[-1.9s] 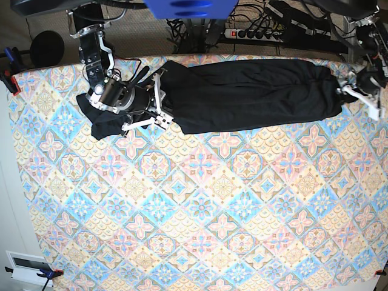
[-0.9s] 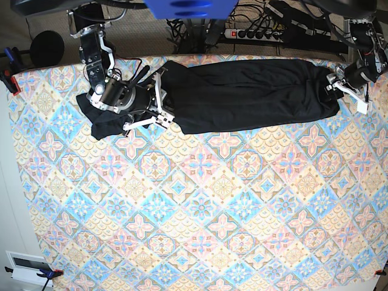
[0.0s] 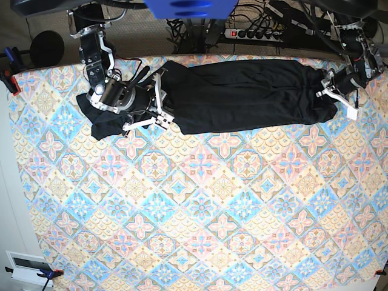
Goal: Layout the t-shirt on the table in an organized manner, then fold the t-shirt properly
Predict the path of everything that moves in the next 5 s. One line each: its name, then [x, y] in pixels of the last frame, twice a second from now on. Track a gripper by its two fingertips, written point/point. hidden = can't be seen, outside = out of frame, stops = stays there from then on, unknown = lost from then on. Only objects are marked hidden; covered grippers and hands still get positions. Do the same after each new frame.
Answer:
black t-shirt: [221, 98] [250, 101] [230, 101] [216, 101] [211, 101] [210, 101] stops
robot's left gripper: [317, 102]/[314, 103] [346, 113]/[344, 114] [304, 116]/[301, 117] [255, 113]/[252, 113] [236, 111]/[231, 111] [275, 113]/[265, 112] [231, 84]/[225, 81] [270, 108]/[265, 108] [269, 102]/[264, 102] [270, 104]/[264, 104] [270, 107]/[265, 107]
robot's right gripper: [166, 107]/[161, 115] [166, 107]/[161, 115] [162, 110]/[157, 117] [155, 114]/[149, 121] [155, 115]/[149, 122] [155, 115]/[149, 122] [140, 120]/[134, 127] [105, 117]/[95, 123] [121, 104]/[112, 107] [107, 107]/[96, 110] [112, 103]/[101, 107]

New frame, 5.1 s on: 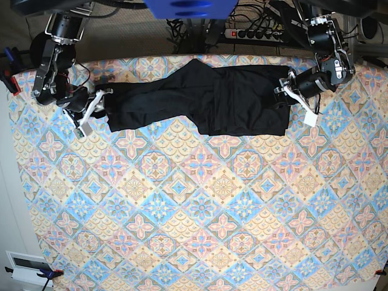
black t-shirt: [207, 101] [209, 101] [203, 102] [191, 109] [188, 115] [200, 113] [212, 110] stops
robot's left gripper: [270, 107]/[265, 107] [271, 109]/[266, 109] [271, 109]/[266, 109] [271, 112]/[266, 112] [271, 111]/[266, 111] [263, 109]/[258, 109] [265, 108]/[259, 108] [265, 109]/[259, 109] [265, 116]/[260, 116] [267, 135]/[262, 134] [267, 136]/[261, 135]
robot's right gripper: [119, 104]/[108, 107] [131, 104]/[121, 107] [123, 104]/[121, 105] [97, 132]/[96, 132] [111, 149]/[109, 149] [172, 156]/[171, 157] [218, 141]/[217, 142] [244, 104]/[241, 113] [198, 111]/[194, 117] [207, 87]/[201, 96] [207, 89]/[205, 91]

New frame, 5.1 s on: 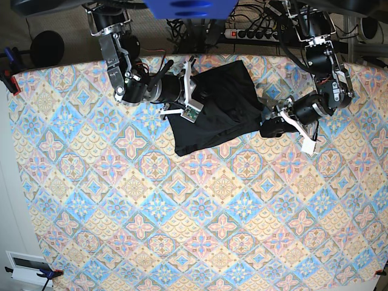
black t-shirt: [213, 108] [213, 105] [214, 106] [214, 106] [215, 106] [217, 109] [221, 114] [224, 113] stops
robot's left gripper: [267, 136]/[261, 135] [271, 144]/[266, 143] [251, 148]/[243, 146] [227, 140]/[216, 135] [218, 130]/[214, 128] [226, 152]/[226, 152] [235, 154]/[235, 154] [261, 167]/[250, 167] [258, 128]/[251, 127] [263, 141]/[260, 140] [261, 137]/[258, 137]
robot's right gripper: [206, 90]/[206, 90] [218, 62]/[218, 63] [179, 98]/[174, 107] [176, 99]/[170, 107] [184, 103]/[179, 111] [173, 97]/[168, 105] [172, 96]/[166, 104] [173, 102]/[168, 111] [180, 105]/[175, 114] [187, 104]/[182, 113] [195, 97]/[192, 107]

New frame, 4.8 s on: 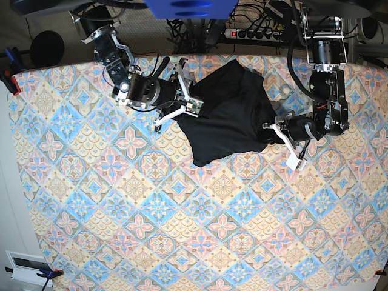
robot's left gripper: [262, 140]/[259, 139] [258, 137]/[256, 136] [259, 137]/[256, 136] [257, 137]/[254, 136] [254, 137]/[251, 136] [254, 133]/[251, 133] stops
robot's right gripper: [194, 97]/[190, 107] [198, 97]/[195, 107] [212, 108]/[209, 118] [180, 109]/[174, 117] [185, 108]/[179, 115] [194, 111]/[189, 121] [194, 105]/[189, 114] [198, 98]/[194, 107] [200, 96]/[195, 105] [198, 106]/[193, 115] [195, 107]/[195, 107]

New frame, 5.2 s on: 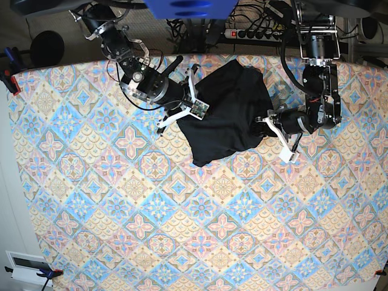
black t-shirt: [224, 113] [221, 111] [219, 111] [218, 111] [220, 111] [220, 111] [219, 110] [217, 109] [215, 112] [214, 117] [215, 119]
robot's left gripper: [254, 133]/[251, 133] [254, 134]/[251, 133] [254, 128]/[252, 128] [262, 120]/[259, 119] [270, 118]/[268, 118] [258, 122]/[256, 122] [243, 92]/[240, 92] [230, 85]/[227, 84] [232, 94]/[229, 93] [252, 122]/[248, 121] [243, 87]/[240, 86]
robot's right gripper: [199, 112]/[199, 112] [187, 91]/[187, 91] [176, 91]/[176, 92] [174, 87]/[171, 92] [171, 111]/[167, 116] [197, 145]/[193, 150] [202, 155]/[199, 160] [210, 151]/[209, 153] [180, 161]/[179, 164] [163, 171]/[161, 173] [164, 171]/[162, 174]

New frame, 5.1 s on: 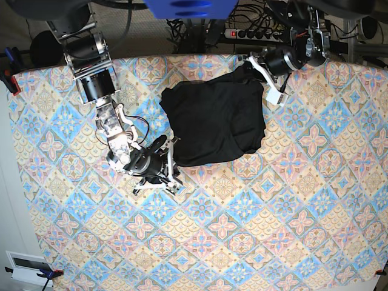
black t-shirt: [215, 119] [211, 117] [207, 116] [197, 124] [190, 129] [188, 131] [188, 132] [189, 132] [165, 135] [136, 138] [116, 140]
robot's left gripper: [236, 81]/[233, 80] [223, 75]/[223, 74] [230, 90]/[230, 90] [223, 126]/[223, 126] [213, 150]/[212, 150] [261, 146]/[261, 146] [283, 131]/[283, 131] [283, 129]/[283, 129] [282, 130]/[282, 130] stops
robot's right gripper: [172, 171]/[170, 174] [197, 160]/[196, 161] [178, 148]/[177, 149] [158, 127]/[158, 127] [135, 125]/[135, 126] [175, 120]/[174, 120] [215, 136]/[215, 137] [214, 128]/[214, 128] [186, 127]/[186, 127] [150, 138]/[150, 138] [139, 133]/[139, 133]

